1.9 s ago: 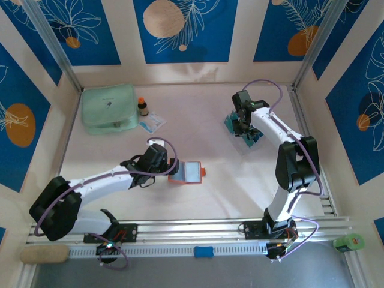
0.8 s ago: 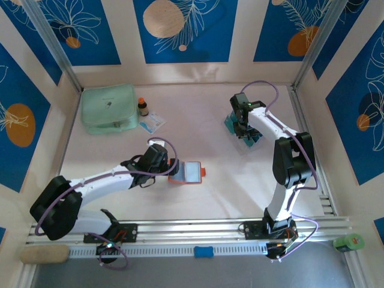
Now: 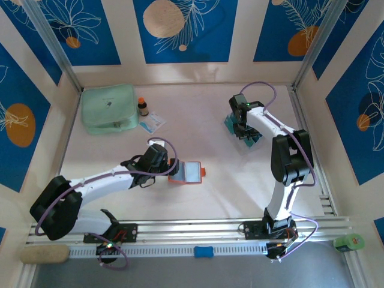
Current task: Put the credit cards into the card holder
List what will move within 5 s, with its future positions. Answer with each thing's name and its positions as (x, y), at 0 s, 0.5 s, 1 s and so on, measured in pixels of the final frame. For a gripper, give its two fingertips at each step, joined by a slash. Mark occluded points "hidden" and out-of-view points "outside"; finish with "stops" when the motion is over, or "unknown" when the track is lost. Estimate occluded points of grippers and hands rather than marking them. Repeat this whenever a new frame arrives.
green credit card: (248, 139) (247, 139) (239, 133) (216, 144) (202, 153) (195, 159) (190, 163) (188, 164) (187, 165) stops
robot's left gripper: (154, 162)/(174, 163) (154, 162)/(174, 163) (155, 160)/(175, 162) (156, 159)/(177, 163) (155, 162)/(175, 166) (151, 167)/(171, 171) (149, 169)/(170, 172) stops
robot's right gripper: (246, 136)/(252, 135) (247, 136)/(248, 135) (242, 131)/(242, 131) (220, 132)/(220, 132) (200, 156)/(201, 156) (195, 160)/(196, 160) (193, 163)/(193, 163) (192, 163)/(192, 163) stops

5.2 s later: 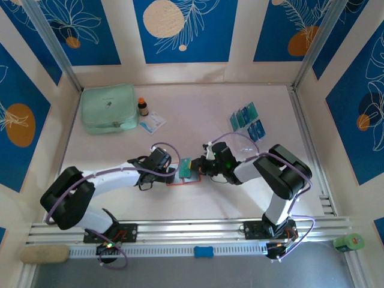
green credit card: (185, 168) (185, 170) (185, 172) (184, 172) (184, 173) (183, 173) (183, 173) (183, 173) (180, 174) (175, 175) (176, 175)
robot's left gripper: (149, 170)/(169, 174) (149, 170)/(169, 174) (149, 170)/(169, 174) (148, 170)/(169, 174) (148, 171)/(169, 174) (149, 170)/(169, 174) (148, 170)/(169, 174) (140, 172)/(160, 170) stops
robot's right gripper: (190, 166)/(190, 166) (189, 168)/(189, 168) (189, 170)/(189, 170) (188, 170)/(188, 170) (189, 171)/(189, 171) (189, 171)/(189, 171) (187, 170)/(187, 170) (181, 170)/(187, 171) (182, 167)/(186, 167) (178, 171)/(180, 171) (176, 170)/(178, 171)

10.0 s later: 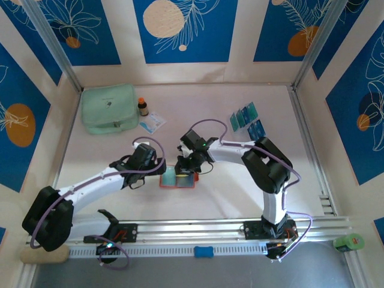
robot's left gripper: (139, 166)/(160, 164) (143, 163)/(163, 161) (156, 168)/(176, 169) (158, 169)/(178, 171) (158, 170)/(179, 172) (159, 172)/(178, 174) (159, 172)/(175, 174) (159, 172)/(175, 174) (157, 172)/(175, 174) (146, 168)/(166, 169) (143, 167)/(163, 168)
robot's right gripper: (178, 174)/(179, 174) (188, 161)/(189, 161) (193, 164)/(195, 164) (192, 168)/(192, 168) (189, 170)/(190, 170) (188, 170)/(188, 170) (187, 169)/(189, 169) (184, 171)/(189, 171) (182, 171)/(187, 172) (172, 167)/(179, 169) (161, 167)/(168, 169)

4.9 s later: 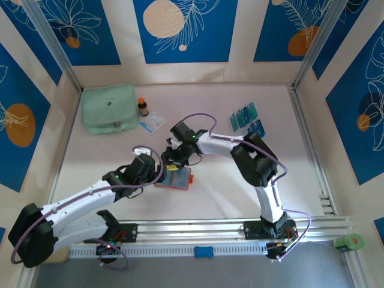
red card holder: (173, 178) (173, 177) (173, 177) (175, 177) (178, 176) (187, 173) stops
green credit card: (164, 176) (164, 176) (164, 176) (166, 176) (169, 176) (178, 172) stops
blue credit card: (253, 134) (253, 134) (253, 134) (253, 134) (253, 134) (253, 134) (253, 134) (253, 134) (252, 134) (247, 136) (229, 145)
robot's left gripper: (140, 169)/(161, 169) (145, 167)/(165, 167) (146, 168)/(167, 169) (150, 166)/(171, 167) (151, 166)/(171, 167) (152, 166)/(173, 167) (153, 167)/(174, 168) (154, 167)/(174, 168) (154, 167)/(174, 168) (154, 166)/(175, 167) (156, 164)/(176, 165)
robot's right gripper: (162, 167)/(168, 168) (161, 165)/(168, 167) (179, 156)/(186, 157) (191, 176)/(198, 176) (204, 173)/(204, 173) (214, 156)/(222, 156) (246, 128)/(252, 129) (253, 130)/(259, 130) (255, 131)/(256, 131) (253, 130)/(253, 130) (249, 121)/(250, 121)

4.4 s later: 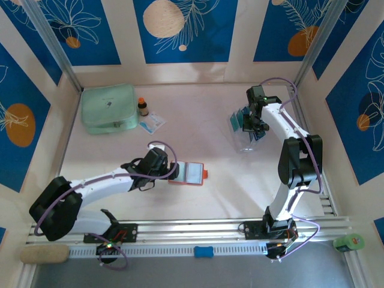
blue credit card: (251, 134) (233, 143) (215, 153) (200, 160) (193, 161) (189, 163) (189, 164) (188, 165) (187, 166) (187, 168) (187, 170)
robot's right gripper: (254, 130)/(254, 130) (251, 122)/(251, 122) (228, 138)/(228, 138) (203, 160)/(204, 160) (197, 160)/(198, 160) (194, 162)/(194, 163) (193, 163)/(193, 163) (192, 163)/(193, 163) (192, 164)/(192, 164) (192, 168)/(192, 168) (192, 169)/(192, 170)

